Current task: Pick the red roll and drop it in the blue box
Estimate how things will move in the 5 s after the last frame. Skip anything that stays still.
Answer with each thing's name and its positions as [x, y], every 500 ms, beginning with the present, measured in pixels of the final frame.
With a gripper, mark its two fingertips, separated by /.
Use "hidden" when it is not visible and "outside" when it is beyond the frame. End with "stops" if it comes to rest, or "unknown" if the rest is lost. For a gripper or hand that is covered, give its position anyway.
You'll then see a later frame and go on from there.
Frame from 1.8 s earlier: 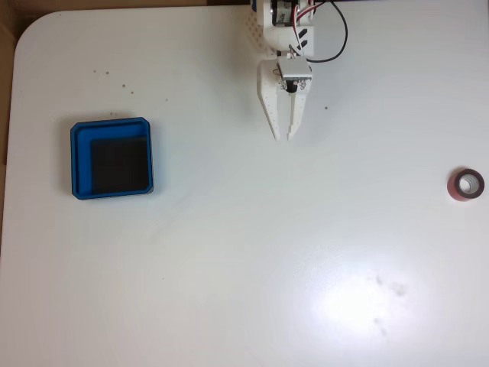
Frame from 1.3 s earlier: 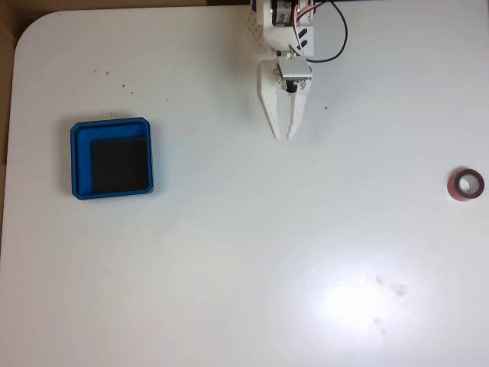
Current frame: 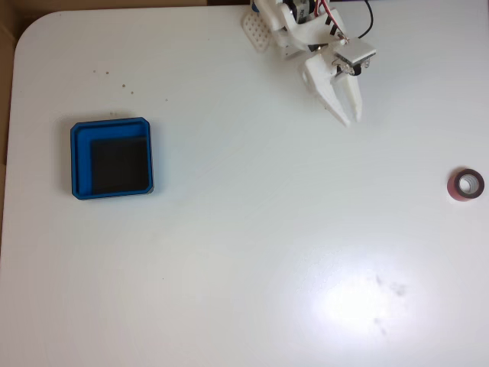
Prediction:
gripper: [354, 123]/[354, 123] [375, 112]/[375, 112] [387, 103]/[387, 103] [390, 102]/[390, 102] [411, 99]/[411, 99] [442, 107]/[442, 107] [482, 127]/[482, 127] outside outside outside outside

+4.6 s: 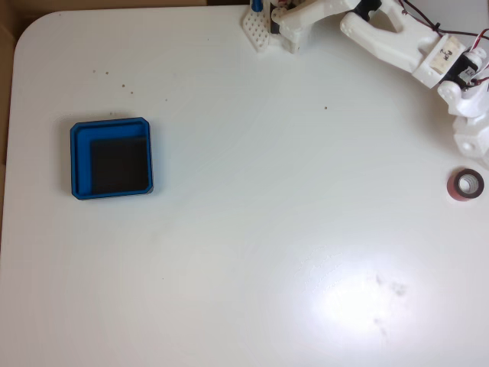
gripper: outside outside outside [476, 160]/outside [476, 170]/outside [474, 172]/outside [471, 176]/outside [475, 177]/outside [469, 177]/outside [465, 181]/[485, 171] [462, 181]/[482, 171]

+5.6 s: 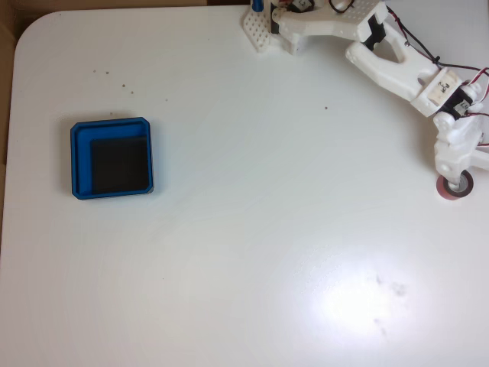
red tape roll: [455, 184] [455, 184] [450, 188] [462, 187] [478, 187] hidden [407, 101] [268, 99] [133, 96] [110, 111] [92, 132]
gripper: [462, 181]/[482, 171] [462, 181]/[481, 172] [462, 179]/[462, 179] [463, 179]/[464, 179] outside outside [423, 114]/[423, 114] [254, 150]/[254, 150] [138, 107]/[138, 107] [113, 119]/[113, 119] [97, 138]/[97, 138]

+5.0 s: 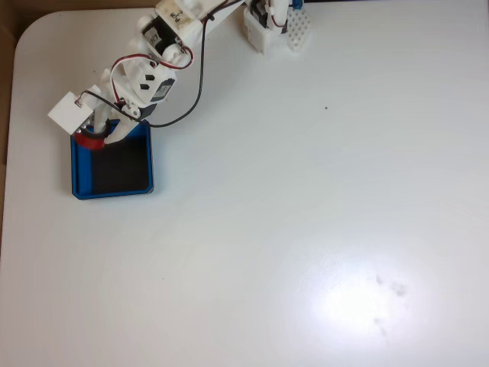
red tape roll: [92, 132] [112, 152] [106, 147] [118, 151] [127, 154] stops
gripper: [97, 138]/[97, 138] [116, 157]/[116, 157] [112, 152]/[112, 152] [112, 152]/[112, 152] [111, 152]/[113, 159] [125, 136]/[128, 143] [149, 111]/[151, 117] [164, 100]/[167, 106] [186, 108]/[190, 113] [219, 128]/[226, 132] [263, 141]/[271, 142]

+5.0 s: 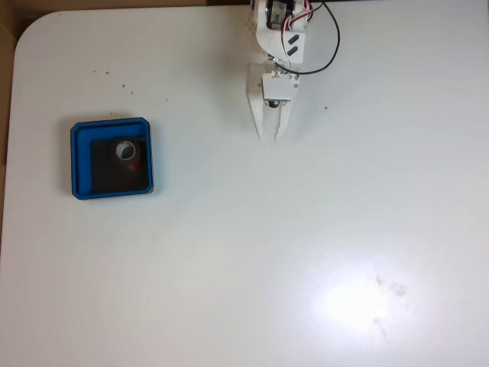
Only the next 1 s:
gripper: [263, 141]/[271, 142] [286, 142]/[295, 141] [285, 140]/[286, 140]

